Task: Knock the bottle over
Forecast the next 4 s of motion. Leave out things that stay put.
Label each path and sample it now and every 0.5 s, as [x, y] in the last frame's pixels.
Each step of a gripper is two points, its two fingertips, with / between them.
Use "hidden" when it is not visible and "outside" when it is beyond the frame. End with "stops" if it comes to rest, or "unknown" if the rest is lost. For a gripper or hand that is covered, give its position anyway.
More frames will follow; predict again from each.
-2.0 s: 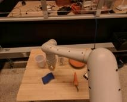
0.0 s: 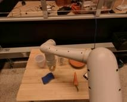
clear plastic bottle: [61, 59] [61, 59] [61, 59] [61, 59] hidden hidden [61, 59] [57, 58] [51, 57]
robot's right gripper: [52, 70]/[51, 71] [52, 70]/[51, 71] [54, 70]/[53, 71] [58, 69]/[58, 70] [66, 68]/[65, 69] [72, 64]/[71, 64] [67, 62]/[67, 62] [63, 62]/[62, 62] [61, 63]/[60, 63]

